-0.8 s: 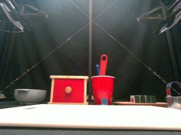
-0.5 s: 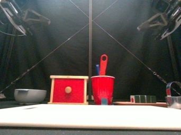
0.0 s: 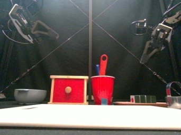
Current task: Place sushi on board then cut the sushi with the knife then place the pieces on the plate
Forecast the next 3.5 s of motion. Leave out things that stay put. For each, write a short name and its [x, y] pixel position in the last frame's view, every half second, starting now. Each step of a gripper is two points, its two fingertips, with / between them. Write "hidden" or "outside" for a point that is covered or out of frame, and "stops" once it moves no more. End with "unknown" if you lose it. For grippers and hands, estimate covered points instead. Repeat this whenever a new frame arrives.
green toy sushi roll: [143, 99] [143, 99] [143, 99] [143, 99] [143, 99] [143, 93] [142, 85] [139, 79]
robot's left gripper: [58, 35]/[58, 35] [59, 37]/[59, 37] [60, 39]/[60, 39] [59, 41]/[59, 41] [59, 41]/[59, 41] [59, 43]/[59, 43] [58, 43]/[58, 43] [57, 46]/[57, 46]
robot's right gripper: [141, 59]/[141, 61] [141, 69]/[137, 70] [142, 83]/[138, 81] [143, 91]/[138, 91] [144, 101]/[139, 100] [142, 94]/[141, 96] [141, 81]/[144, 85] [133, 72]/[142, 78]

